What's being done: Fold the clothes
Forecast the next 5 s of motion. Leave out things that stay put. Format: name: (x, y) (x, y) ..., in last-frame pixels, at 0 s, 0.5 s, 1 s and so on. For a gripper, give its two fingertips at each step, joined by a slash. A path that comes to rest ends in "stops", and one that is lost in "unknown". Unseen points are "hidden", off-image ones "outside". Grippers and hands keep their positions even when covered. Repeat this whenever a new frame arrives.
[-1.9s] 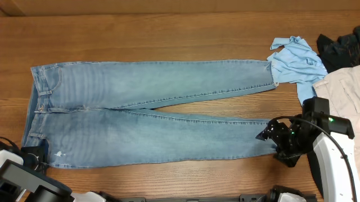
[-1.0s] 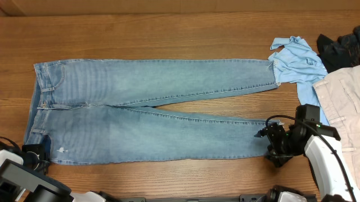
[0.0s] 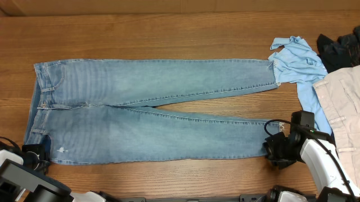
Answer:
blue denim jeans: (139, 111) (139, 111) (144, 108) (149, 103) (155, 99) (159, 95) (158, 93) (157, 92) (158, 91) (160, 89) (163, 88)
robot's left gripper: (49, 159)/(49, 159) (50, 159)/(50, 159) (57, 159)/(57, 159) (44, 151)/(44, 151) (29, 140)/(29, 140) (36, 107)/(37, 107) (45, 91)/(45, 91) (54, 87)/(54, 87) (57, 88)/(57, 88) (57, 83)/(57, 82) (47, 100)/(62, 79)
robot's right gripper: (263, 149)/(267, 157) (263, 151)/(263, 152) (280, 133)/(280, 133) (297, 115)/(297, 115) (306, 109)/(306, 109) (293, 83)/(293, 83) (284, 74)/(284, 74) (284, 69)/(284, 69) (279, 65)/(279, 65) (276, 63)/(276, 63) (281, 62)/(281, 62)

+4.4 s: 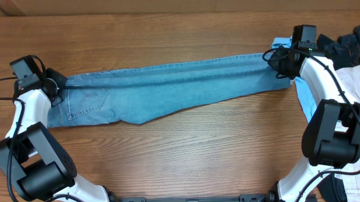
blue denim jeans: (159, 90) (163, 88) (163, 88) (164, 87) (163, 87) (158, 89) (151, 91) stops
robot's left gripper: (57, 83)/(57, 82) (44, 96)/(59, 75) (58, 105)/(74, 84) (65, 109)/(79, 91) (68, 110)/(77, 100) (64, 112)/(73, 102) (50, 124)/(58, 113) (50, 124)/(59, 113) (50, 124)/(59, 112) (50, 124)/(59, 113) (49, 126)/(64, 109)
robot's right gripper: (276, 64)/(276, 64) (281, 62)/(281, 62) (282, 58)/(282, 58) (282, 55)/(282, 56) (280, 54)/(282, 56) (277, 56)/(287, 62) (270, 62)/(276, 65) (249, 55)/(256, 58) (244, 54)/(250, 56) (247, 47)/(261, 53) (265, 59)/(282, 66)

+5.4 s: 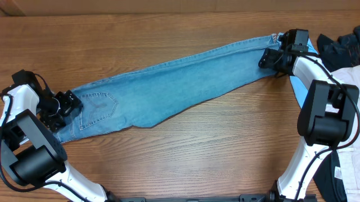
blue denim jeans: (159, 89) (159, 89) (153, 90) (134, 94) (121, 94) (121, 94) (121, 94) (125, 93) (128, 91) stops
robot's left gripper: (67, 124)/(83, 106) (64, 106)/(85, 88) (113, 120)/(136, 110) (67, 120)/(87, 103) (78, 112)/(95, 93) (78, 117)/(96, 99) stops
robot's right gripper: (262, 60)/(278, 65) (266, 55)/(284, 59) (265, 57)/(285, 62) (264, 58)/(283, 63) (255, 68)/(270, 70) (248, 67)/(259, 68) (247, 70)/(251, 70) (253, 63)/(254, 63) (256, 48)/(257, 48) (257, 39)/(257, 39) (249, 47)/(256, 48)

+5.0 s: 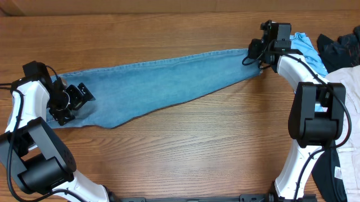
blue denim jeans: (128, 90) (128, 90) (128, 90) (140, 91) (157, 93) (155, 94) (143, 96) (141, 95) stops
robot's left gripper: (76, 117)/(94, 99) (76, 117)/(95, 99) (76, 118)/(95, 100) (76, 118)/(95, 100) (78, 117)/(97, 99) (82, 116)/(101, 99) (82, 116)/(101, 99) (82, 116)/(101, 99) (82, 116)/(101, 99) (69, 109)/(91, 93) (46, 116)/(67, 98)
robot's right gripper: (249, 47)/(256, 48) (256, 62)/(276, 68) (247, 70)/(264, 75) (253, 75)/(253, 75) (304, 69)/(305, 69) (197, 76)/(197, 76) (161, 97)/(161, 96) (152, 97)/(152, 96) (149, 104)/(159, 98) (157, 100)/(168, 95) (157, 100)/(168, 95)

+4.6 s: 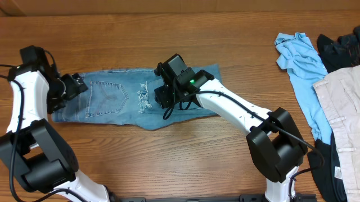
blue denim jeans: (139, 96) (139, 96) (140, 96) (141, 95) (126, 82) (121, 73) (137, 76) (147, 77) (153, 78) (156, 80) (153, 82)
robot's left gripper: (61, 107)/(84, 91) (52, 116)/(72, 99) (58, 105)/(73, 93) (70, 97)/(71, 96) (30, 73)/(30, 72) (100, 34)/(100, 34) (139, 47)/(140, 47) (149, 53)/(150, 53) (162, 52)/(163, 52) (172, 59)/(184, 58) (158, 62)/(178, 61)
robot's right gripper: (157, 100)/(168, 95) (157, 100)/(169, 95) (158, 100)/(169, 95) (158, 100)/(169, 95) (204, 76)/(216, 77) (195, 85)/(206, 87) (190, 88)/(201, 89) (192, 88)/(201, 89) (188, 91)/(195, 94) stops

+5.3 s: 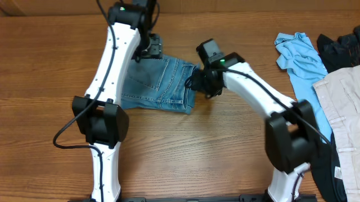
blue denim jeans: (151, 82) (150, 81) (152, 96) (157, 105) (158, 107) (159, 112) (164, 121) (164, 122) (164, 122) (165, 123) (165, 125)
robot's left gripper: (137, 57)/(156, 56) (122, 86)/(141, 85) (126, 118)/(145, 115) (142, 125)/(163, 123) (127, 74)/(146, 73) (104, 114)/(124, 110) (107, 134)/(129, 129) (115, 79)/(139, 74) (145, 83)/(161, 76) (160, 87)/(163, 85) (133, 85)/(133, 85)
robot's right gripper: (193, 88)/(203, 91) (175, 94)/(186, 94) (184, 87)/(193, 88) (199, 76)/(209, 76) (198, 83)/(210, 85) (179, 105)/(192, 108) (192, 83)/(204, 88) (187, 86)/(201, 89) (187, 86)/(201, 89) (187, 86)/(201, 89) (191, 85)/(205, 88)

